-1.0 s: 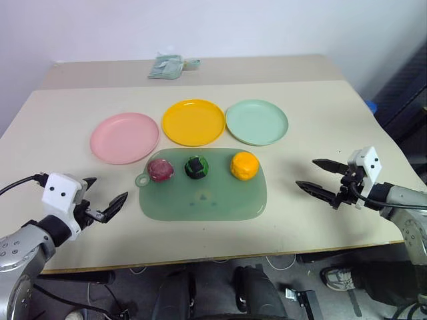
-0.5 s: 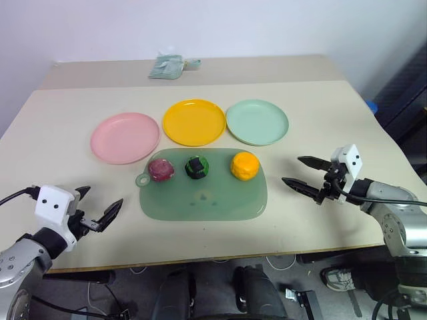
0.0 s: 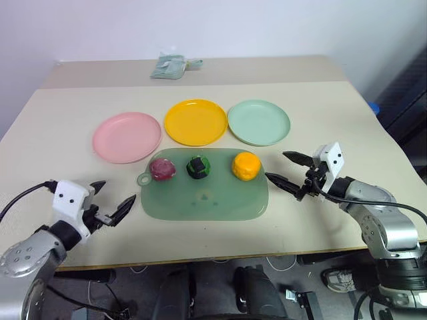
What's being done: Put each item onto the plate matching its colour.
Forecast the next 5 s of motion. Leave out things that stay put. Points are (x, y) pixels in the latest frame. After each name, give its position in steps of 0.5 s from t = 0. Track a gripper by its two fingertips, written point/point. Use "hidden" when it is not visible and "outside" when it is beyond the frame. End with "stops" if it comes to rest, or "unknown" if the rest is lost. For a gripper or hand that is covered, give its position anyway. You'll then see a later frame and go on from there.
purple clay ball: (161, 170) (161, 170) (162, 171) (151, 159) (124, 132) (123, 147) (129, 148) (134, 149) (134, 149) (134, 149) (129, 151)
green and black ball: (198, 167) (196, 167) (196, 167) (197, 167) (198, 167) (195, 167) (195, 167) (195, 167) (194, 167) (246, 111) (260, 131)
left gripper: (106, 181)/(136, 194) (143, 155)/(165, 175) (154, 158)/(174, 177) (143, 150)/(163, 164) (113, 126)/(134, 132) (108, 144)/(135, 152) (120, 166)/(145, 182) (127, 186)/(151, 207) (127, 185)/(151, 207) (141, 176)/(165, 197) (149, 175)/(173, 195)
right gripper: (282, 153)/(264, 173) (262, 169)/(249, 197) (255, 170)/(240, 198) (252, 168)/(236, 196) (247, 161)/(231, 190) (241, 154)/(224, 181) (217, 152)/(201, 178) (199, 152)/(183, 177) (199, 155)/(185, 171) (248, 101)/(236, 115) (258, 101)/(238, 113)

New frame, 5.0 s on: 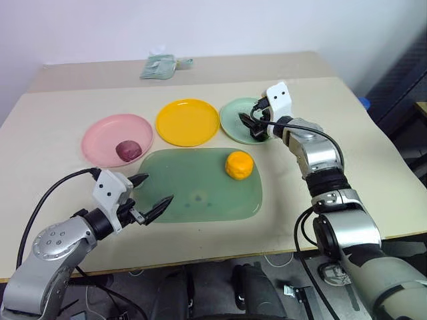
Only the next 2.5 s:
yellow clay ball: (239, 165) (240, 165) (241, 164) (219, 146) (200, 135) (189, 129)
left gripper: (149, 175)/(173, 195) (153, 173)/(177, 195) (158, 172)/(181, 194) (137, 165)/(165, 184) (114, 158)/(145, 172) (87, 159)/(123, 169)
right gripper: (258, 101)/(238, 113) (252, 126)/(235, 141) (246, 151)/(232, 169) (236, 133)/(220, 153) (233, 122)/(217, 143) (251, 129)/(235, 153)

